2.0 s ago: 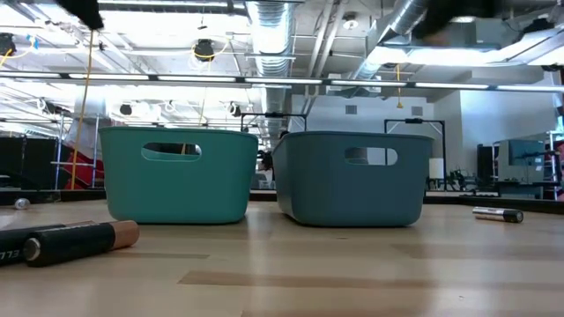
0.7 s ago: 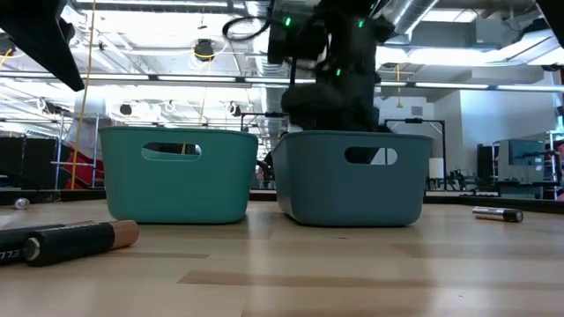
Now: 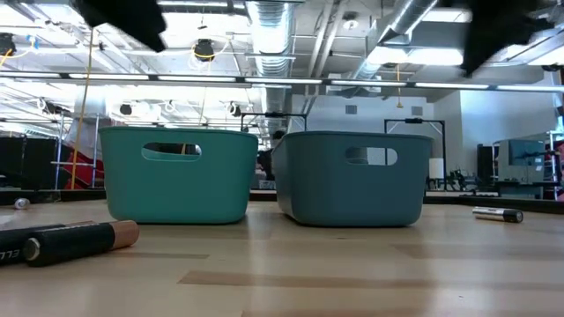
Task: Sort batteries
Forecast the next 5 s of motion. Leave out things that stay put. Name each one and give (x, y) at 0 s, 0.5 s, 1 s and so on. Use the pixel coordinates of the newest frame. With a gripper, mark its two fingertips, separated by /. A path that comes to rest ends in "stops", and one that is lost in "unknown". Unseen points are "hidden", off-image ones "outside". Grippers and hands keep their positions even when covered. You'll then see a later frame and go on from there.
black and copper Duracell battery: (81, 243) (81, 243) (81, 243) (81, 243) (81, 243) (81, 243) (86, 243) (97, 244) (109, 245) stops
robot's left gripper: (169, 47)/(172, 29) (150, 83)/(171, 59) (33, 206)/(63, 201) (19, 221)/(40, 224) (50, 192)/(78, 188) (61, 206)/(89, 202) (59, 216)/(85, 214) (35, 230)/(59, 235) outside (81, 53)/(88, 51) (327, 51)/(333, 47)
robot's right gripper: (454, 68)/(460, 76) (551, 63)/(547, 82) outside outside outside outside outside outside outside outside outside

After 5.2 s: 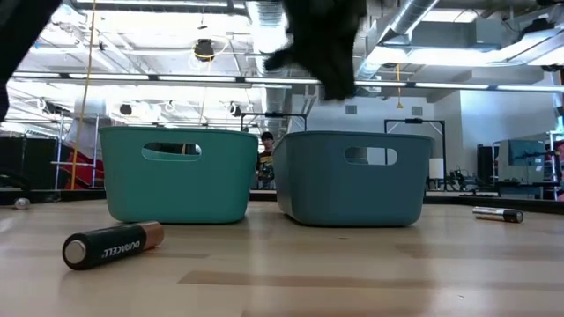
robot's left gripper: (347, 99)/(352, 96) (334, 180)/(338, 179) (333, 180)/(338, 179) (332, 180)/(341, 178) (357, 100)/(367, 92) (305, 59)/(315, 52) (241, 93)/(247, 91) (243, 116)/(250, 111) (295, 141)/(307, 131) (286, 179)/(304, 177) (281, 201)/(300, 200)
robot's right gripper: outside (543, 80)/(546, 98) (517, 89)/(527, 105) (513, 92)/(520, 108) (534, 112)/(535, 126) (530, 132)/(530, 147) (528, 134)/(527, 149) (496, 139)/(501, 152) (476, 141)/(483, 153) (475, 141)/(482, 153) (479, 143)/(486, 155)

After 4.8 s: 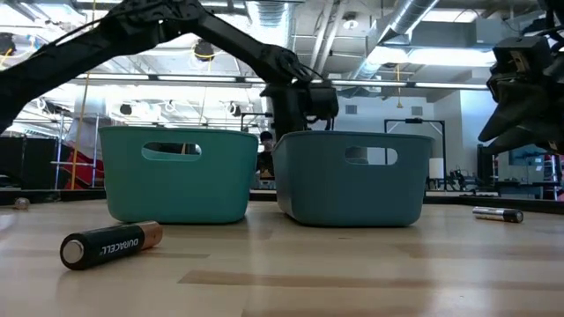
robot's left gripper: (287, 197)/(307, 195) (268, 205)/(284, 206) (245, 200)/(256, 202) (242, 173)/(251, 176) (209, 193)/(214, 196) (231, 201)/(235, 202) (254, 167)/(257, 169) (285, 179)/(289, 182) (275, 199)/(279, 201) (260, 202)/(263, 203) (265, 202)/(268, 203)
robot's right gripper: (478, 142)/(485, 154) (480, 144)/(487, 156) (479, 142)/(486, 155) (480, 143)/(486, 155) (478, 142)/(485, 154) (472, 143)/(480, 155) (470, 142)/(478, 154) (468, 140)/(477, 153) (468, 140)/(477, 152) (466, 140)/(475, 153) (462, 134)/(470, 147)

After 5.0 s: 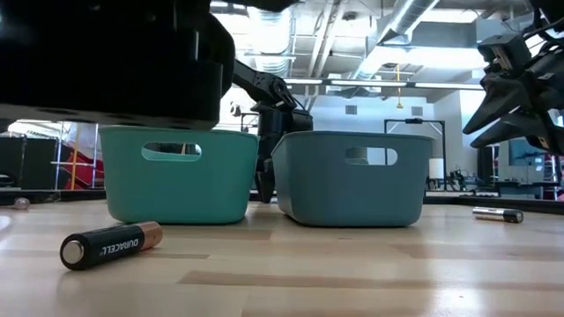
robot's left gripper: (265, 202)/(268, 203) (265, 200)/(268, 202) (262, 191)/(269, 194) (284, 195)/(291, 197) (269, 202)/(274, 201) (273, 202)/(273, 202) (259, 194)/(259, 194) (268, 150)/(268, 150) (247, 118)/(247, 118) (183, 108)/(183, 108) (170, 110)/(170, 110)
robot's right gripper: (462, 134)/(470, 147) (461, 134)/(470, 147) (461, 134)/(470, 147) (462, 134)/(470, 147) (462, 134)/(470, 147) (457, 128)/(466, 141) (458, 128)/(466, 142) (450, 124)/(457, 138) (374, 92)/(379, 103) (291, 127)/(300, 131) (275, 165)/(288, 166)

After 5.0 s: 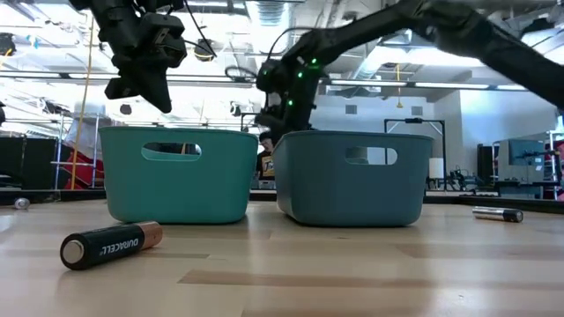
robot's left gripper: (170, 110)/(170, 110) (170, 111)/(170, 111) (170, 110)/(170, 110) (173, 107)/(173, 107) (174, 107)/(174, 107) (179, 104)/(179, 104) (182, 102)/(182, 102) (182, 102)/(182, 102) (185, 102)/(185, 102) (203, 95)/(203, 95) (215, 88)/(215, 88)
robot's right gripper: (275, 165)/(288, 166) (280, 183)/(289, 184) (285, 194)/(290, 195) (309, 198)/(311, 198) (318, 158)/(319, 158) (299, 176)/(307, 178) (302, 199)/(310, 200) (347, 202)/(355, 202) (342, 112)/(349, 116) (415, 92)/(425, 102) (447, 160)/(464, 165)

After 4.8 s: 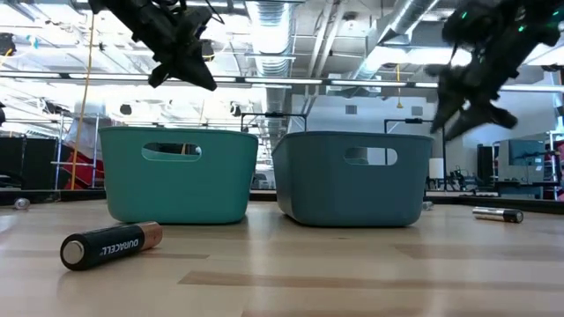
silver battery: (426, 206) (455, 207) (473, 208) (471, 197) (416, 148) (330, 80) (249, 122) hidden hidden hidden hidden
robot's left gripper: (216, 86)/(216, 86) (215, 92)/(215, 92) (212, 94)/(212, 94) (209, 95)/(209, 95) (217, 89)/(217, 89) (215, 86)/(215, 86) (184, 61)/(184, 61) (148, 61)/(148, 61) (143, 65)/(143, 65) (143, 72)/(143, 66) (110, 96)/(105, 92)
robot's right gripper: (426, 131)/(439, 140) (448, 182)/(468, 186) (463, 215)/(485, 215) (467, 214)/(469, 214) (436, 159)/(437, 160) (329, 77)/(329, 78) (246, 136)/(246, 137) (188, 164)/(192, 166) (182, 163)/(196, 170) (249, 83)/(259, 90) (386, 41)/(395, 49)

